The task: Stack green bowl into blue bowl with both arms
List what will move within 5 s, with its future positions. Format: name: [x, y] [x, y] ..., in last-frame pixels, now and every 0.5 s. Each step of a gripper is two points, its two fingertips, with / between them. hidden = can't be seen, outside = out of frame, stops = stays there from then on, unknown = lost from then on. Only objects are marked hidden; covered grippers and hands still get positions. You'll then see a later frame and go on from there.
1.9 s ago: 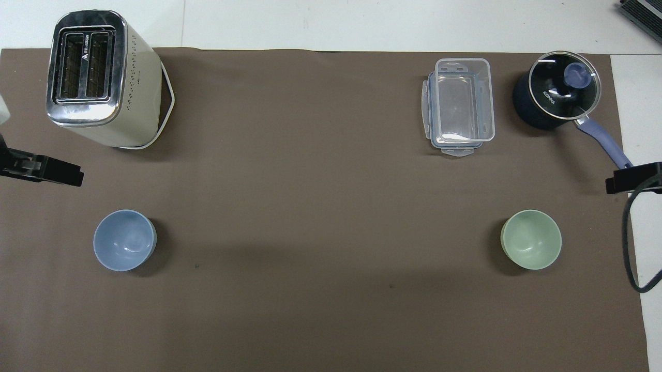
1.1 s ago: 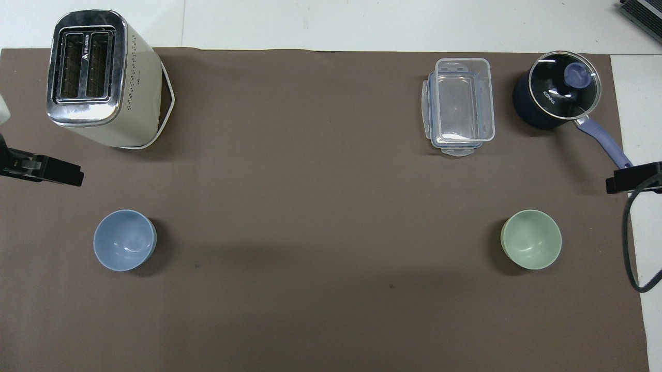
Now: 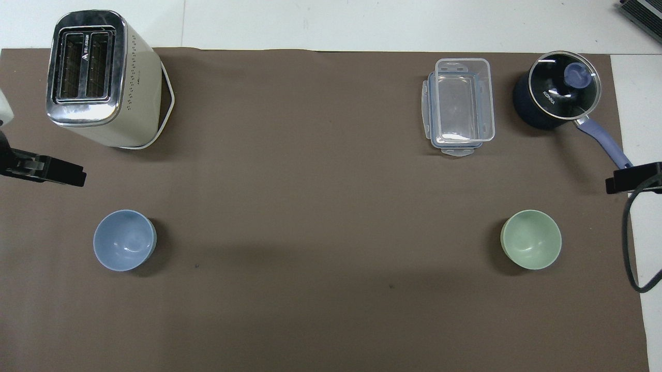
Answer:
blue bowl: [125, 241] [125, 241] [125, 241] [125, 241] [125, 241] [125, 241] [125, 241] [128, 250] [161, 241] [241, 230] [298, 219]
robot's left gripper: [84, 176]/[28, 167] [84, 176]/[28, 167] [82, 180]/[28, 173] [83, 191]/[37, 189] [77, 215]/[40, 212] [90, 239]/[61, 235] [110, 245]/[86, 243] [114, 249]/[108, 249] [133, 233]/[131, 233] [228, 224]/[226, 224] [281, 221]/[280, 221]

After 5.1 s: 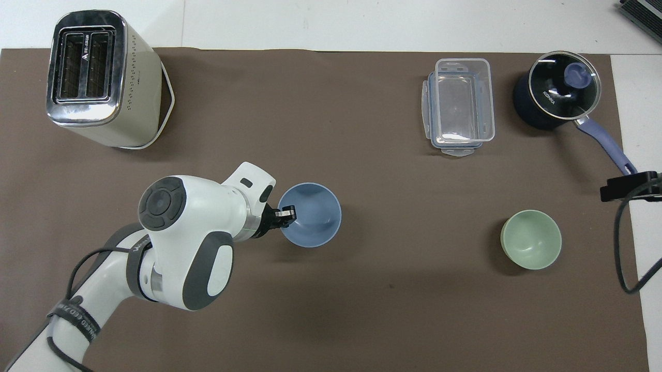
robot's left gripper: [286, 218]/[285, 219] [299, 219]/[287, 223] [284, 206]/[246, 211] [195, 196]/[151, 194] [123, 176]/[73, 174] [94, 182]/[40, 176] [89, 167]/[34, 160] stops
robot's right gripper: outside/[608, 193] outside/[608, 194] outside/[608, 194] outside/[608, 194] outside/[608, 194] outside/[607, 194] [631, 199]/[576, 199] [583, 209]/[541, 212] [583, 222]/[545, 228] [577, 224]/[540, 230] [558, 228]/[548, 229]

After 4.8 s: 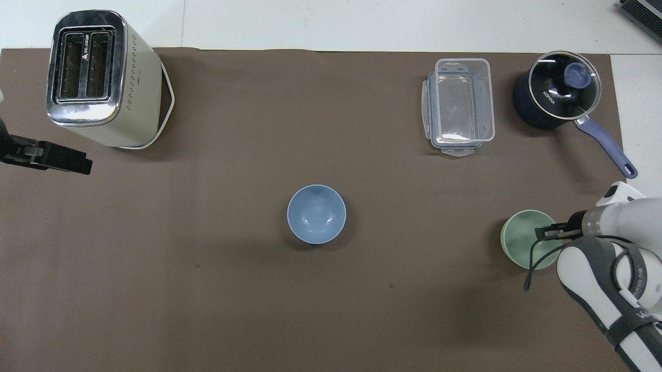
green bowl: [531, 240] [529, 234] [537, 226] [464, 206] [362, 202] [336, 199] [320, 207] [314, 215] stops
robot's right gripper: [565, 227]/[543, 230] [560, 227]/[558, 228] [552, 211]/[550, 212] [464, 199]/[462, 199] [379, 202]/[377, 202] [349, 200]/[347, 200] [348, 212]/[346, 213] [350, 218]/[348, 218] [347, 219]/[345, 219] [350, 213]/[348, 213] [352, 212]/[343, 212]

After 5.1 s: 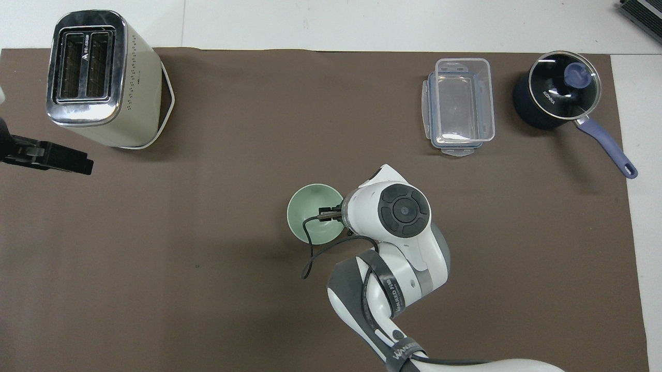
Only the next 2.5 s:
robot's right gripper: [356, 211]/[339, 213] [395, 189]/[356, 189] [485, 178]/[437, 173] [565, 184]/[514, 176] [616, 180]/[560, 172] [658, 188]/[595, 185]

